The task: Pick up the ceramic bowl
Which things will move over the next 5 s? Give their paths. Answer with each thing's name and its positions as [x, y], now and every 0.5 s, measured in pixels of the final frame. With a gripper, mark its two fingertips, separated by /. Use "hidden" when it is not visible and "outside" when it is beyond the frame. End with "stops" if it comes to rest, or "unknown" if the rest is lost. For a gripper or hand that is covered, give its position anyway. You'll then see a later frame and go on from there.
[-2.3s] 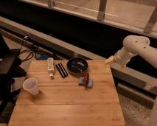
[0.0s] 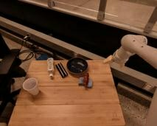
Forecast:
robot's right gripper: [104, 64]/[120, 69] [103, 64]/[119, 68] [102, 63]/[118, 68] [100, 62]/[115, 66] [89, 61]/[103, 66] [87, 61]/[102, 66] [85, 61]/[99, 65] [84, 61]/[98, 65] [83, 61]/[96, 64] [81, 60]/[94, 63] [79, 62]/[92, 65]

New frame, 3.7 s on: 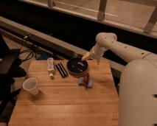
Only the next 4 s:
robot's right gripper: [83, 61]/[97, 64] [82, 60]/[95, 64] [80, 61]/[93, 64] [79, 62]/[92, 65] [78, 64]/[91, 66] [79, 65]/[90, 67] [81, 66]/[88, 67] [85, 64]/[86, 65] [87, 60]/[89, 61]

